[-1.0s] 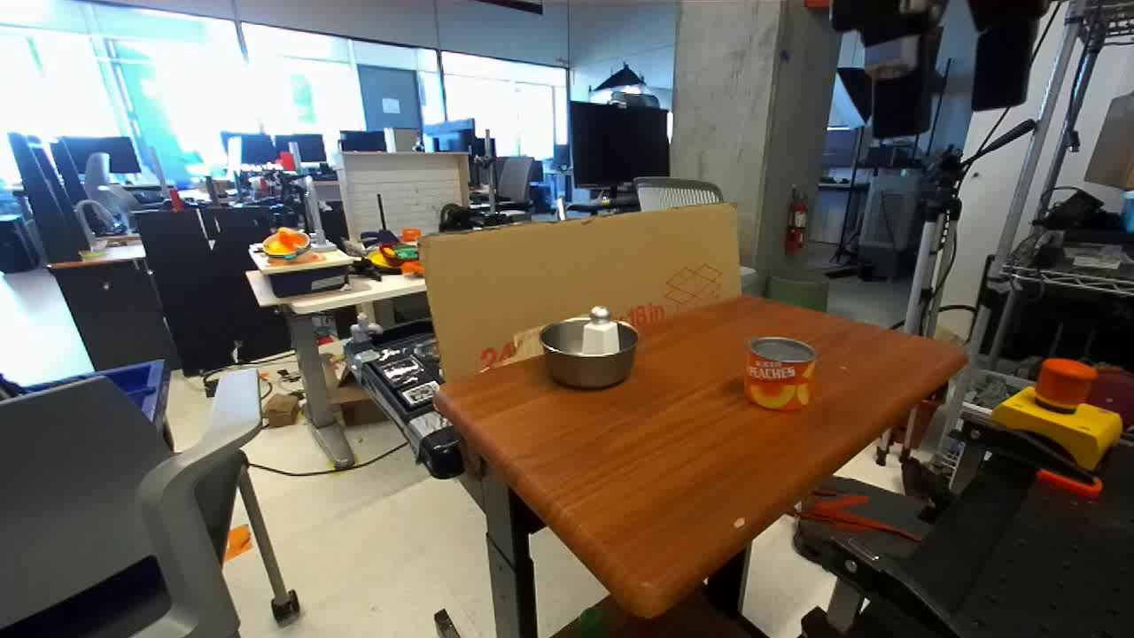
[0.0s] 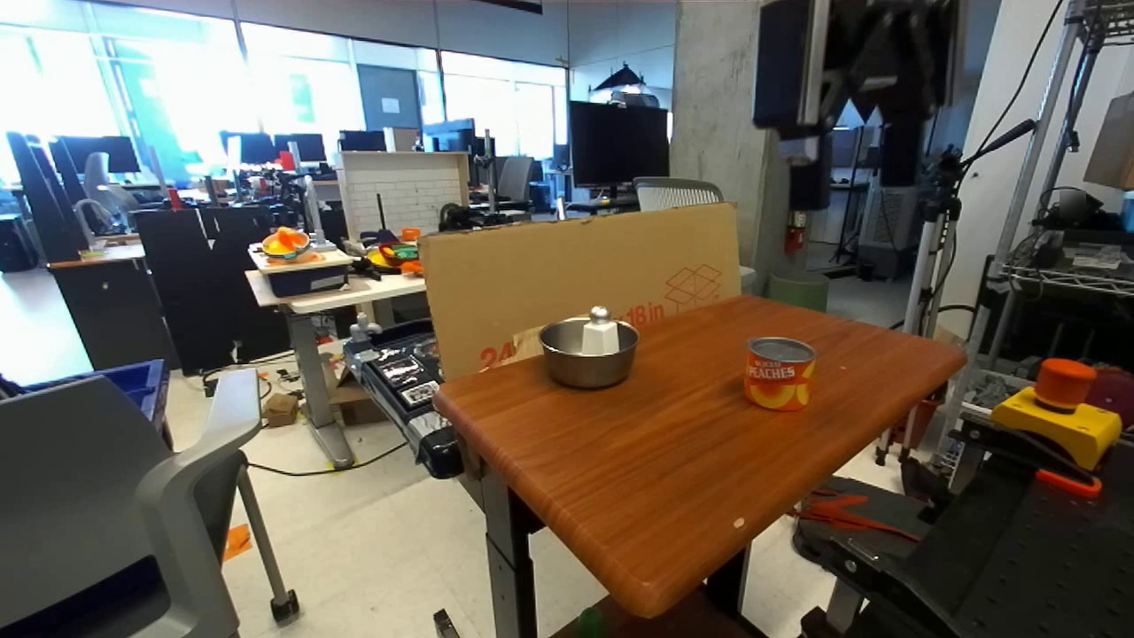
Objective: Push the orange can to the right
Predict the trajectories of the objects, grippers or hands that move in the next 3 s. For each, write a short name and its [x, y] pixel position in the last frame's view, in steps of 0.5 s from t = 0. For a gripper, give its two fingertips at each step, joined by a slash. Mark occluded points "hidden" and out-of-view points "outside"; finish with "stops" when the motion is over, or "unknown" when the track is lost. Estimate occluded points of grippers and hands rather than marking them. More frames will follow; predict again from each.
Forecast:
orange peaches can: [780, 374] [780, 374] [780, 374] [780, 374] [780, 374] [835, 352] [864, 343]
black robot gripper: [810, 207]/[895, 184] [728, 335]/[792, 314] [687, 412]/[740, 385] [682, 447]/[732, 417] [696, 443]/[746, 415] [753, 413]/[812, 391] [779, 390]/[844, 371]

